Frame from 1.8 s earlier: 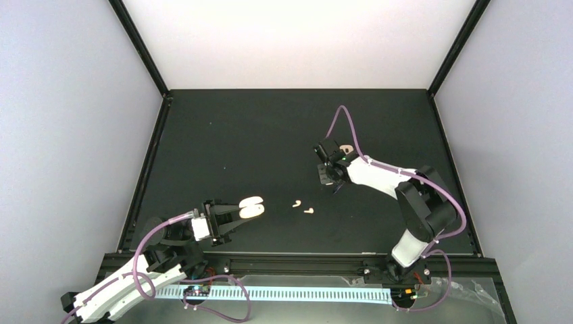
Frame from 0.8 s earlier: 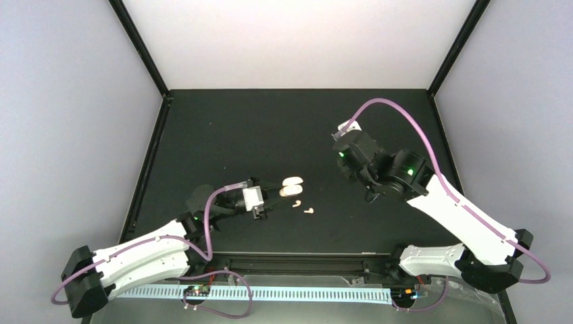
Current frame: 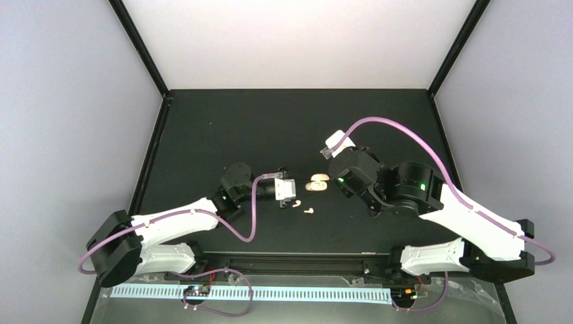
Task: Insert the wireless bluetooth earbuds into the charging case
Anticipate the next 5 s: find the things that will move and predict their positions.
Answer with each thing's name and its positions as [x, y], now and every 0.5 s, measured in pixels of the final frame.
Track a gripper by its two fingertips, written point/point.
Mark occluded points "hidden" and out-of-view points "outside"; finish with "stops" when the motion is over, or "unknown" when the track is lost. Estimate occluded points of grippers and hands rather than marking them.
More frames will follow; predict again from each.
left gripper: [318, 181]/[319, 192] [316, 175]/[317, 186] [315, 172]/[317, 183] [314, 169]/[316, 179] [313, 166]/[316, 177] stops
right gripper: [337, 183]/[340, 186] [321, 179]/[325, 183] [319, 176]/[322, 180] [316, 174]/[319, 178] [314, 171]/[316, 176] stops

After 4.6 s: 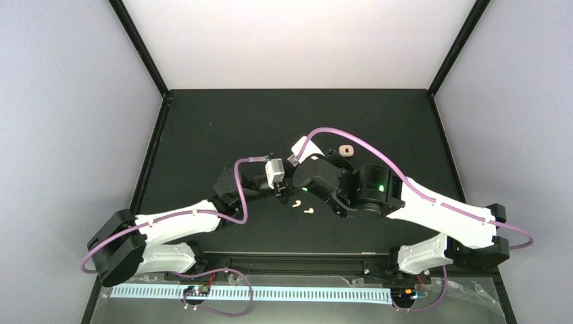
white oval charging case: hidden hidden hidden hidden [309, 164] [305, 163] [297, 164] [295, 166] [295, 168] [294, 170] [295, 173]
white earbud: hidden hidden hidden hidden hidden [311, 165] [302, 167] [301, 169] [300, 171] [300, 174] [300, 177]
left gripper: [312, 164]/[315, 175] [312, 164]/[315, 175] [312, 163]/[314, 174] [311, 163]/[313, 174] [311, 163]/[312, 174] [307, 162]/[309, 173] [300, 164]/[301, 175] [298, 166]/[300, 177] [298, 168]/[299, 179] [297, 170]/[298, 182] [298, 173]/[299, 185]
right gripper: [312, 168]/[314, 173] [312, 167]/[315, 171] [312, 166]/[314, 170] [311, 165]/[314, 169] [310, 161]/[312, 166] [327, 157]/[328, 161] [317, 161]/[318, 166] [306, 161]/[307, 166] [303, 162]/[304, 167] [301, 164]/[302, 168] [301, 166]/[302, 171]

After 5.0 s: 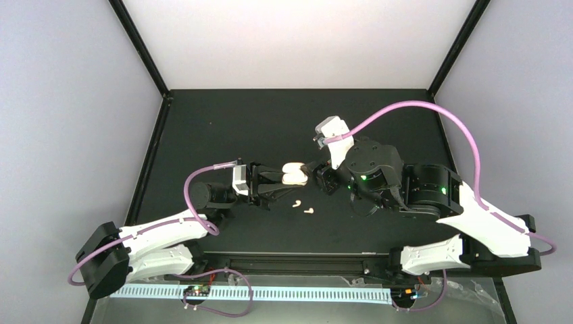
white oval charging case: [295, 174] [295, 176] [295, 176] [294, 177] [291, 185] [289, 192] [288, 196] [280, 157] [271, 139] [269, 140] [268, 144]
left gripper: [298, 174]/[299, 185] [298, 175]/[299, 187] [298, 175]/[299, 187] [297, 176]/[298, 188] [294, 184]/[294, 195] [291, 191]/[291, 202] [291, 193]/[290, 204] [280, 157]/[285, 164] [271, 137]/[274, 143] [269, 137]/[271, 143] [269, 141]/[269, 147]
right gripper: [301, 166]/[302, 171] [296, 169]/[298, 174] [308, 166]/[309, 170] [302, 171]/[303, 175] [305, 163]/[306, 168] [298, 171]/[300, 176] [292, 183]/[294, 187] [313, 177]/[315, 182] [325, 189]/[326, 194] [327, 196]/[328, 200] [327, 196]/[328, 201]

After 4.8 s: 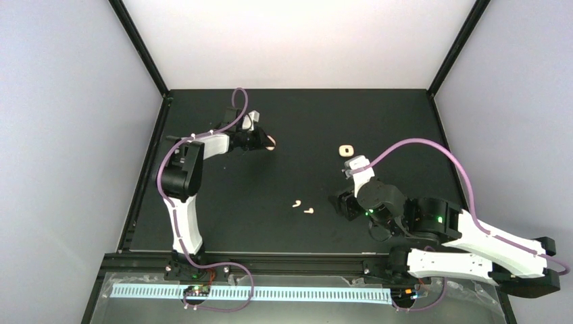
cream square charging case: [346, 150] [346, 150] [346, 150] [346, 150] [346, 150] [346, 150] [346, 150] [346, 150] [346, 150] [346, 151] [347, 165]
left gripper: [269, 140]/[270, 146] [269, 142]/[267, 149] [262, 141]/[261, 149] [255, 140]/[255, 150] [248, 145]/[248, 156] [242, 154]/[241, 166] [240, 163]/[237, 174] [248, 165]/[246, 173] [253, 166]/[251, 171] stops
right gripper: [328, 197]/[329, 201] [326, 195]/[327, 200] [325, 194]/[326, 199] [324, 194]/[325, 199] [327, 183]/[331, 189] [331, 165]/[341, 172] [336, 150]/[350, 157] [339, 150]/[349, 156] [339, 149]/[347, 156] [339, 150]/[347, 156] [341, 164]/[350, 171]

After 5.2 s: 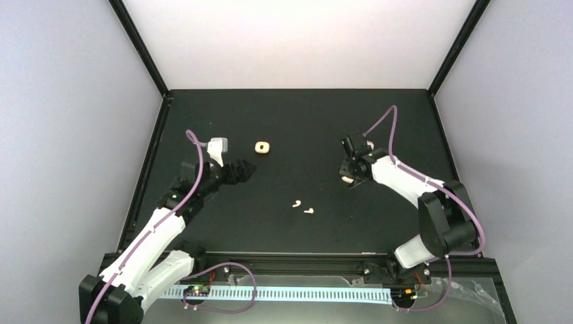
cream square charging case: [348, 177] [334, 191] [324, 191] [325, 191] [324, 193] [322, 195] stops
left gripper: [256, 166]/[255, 170] [258, 167]/[257, 172] [265, 173]/[264, 177] [290, 186]/[290, 189] [312, 186]/[311, 190] [319, 187]/[318, 190] [323, 190]/[320, 194] [319, 193]/[316, 196] [303, 194]/[302, 198] [286, 198]/[285, 201] [278, 200]/[277, 204]
right gripper: [342, 175]/[353, 184] [327, 186]/[338, 198] [320, 182]/[332, 195] [328, 172]/[341, 184] [329, 183]/[340, 193] [332, 189]/[342, 198] [335, 194]/[346, 204] [333, 194]/[346, 203] [322, 194]/[336, 199] [315, 194]/[330, 200] [314, 196]/[329, 202]

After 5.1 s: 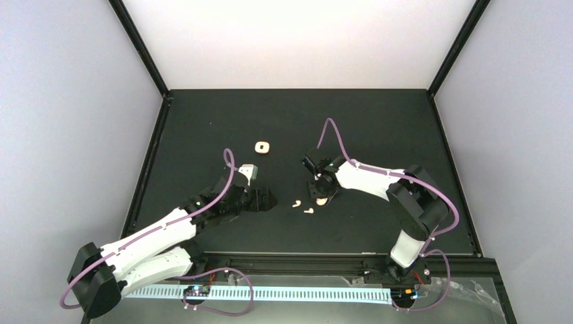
cream square charging case: [321, 199] [322, 200] [323, 190] [322, 183] [322, 184] [321, 184] [321, 184] [321, 184] [321, 184] [313, 179] [301, 187]
left gripper: [277, 200]/[276, 204] [278, 200]/[277, 204] [296, 191]/[296, 195] [314, 182]/[314, 187] [321, 177]/[321, 183] [325, 177]/[322, 186] [326, 179]/[322, 188] [324, 179]/[321, 188] [324, 180]/[321, 188] [315, 176]/[314, 183] [299, 182]/[300, 190]
right gripper: [313, 197]/[329, 202] [315, 199]/[329, 204] [318, 194]/[329, 191] [319, 191]/[329, 183] [319, 192]/[329, 183] [319, 192]/[329, 183] [318, 192]/[329, 183] [318, 193]/[329, 183] [316, 194]/[329, 183] [316, 193]/[329, 183] [314, 195]/[320, 185]

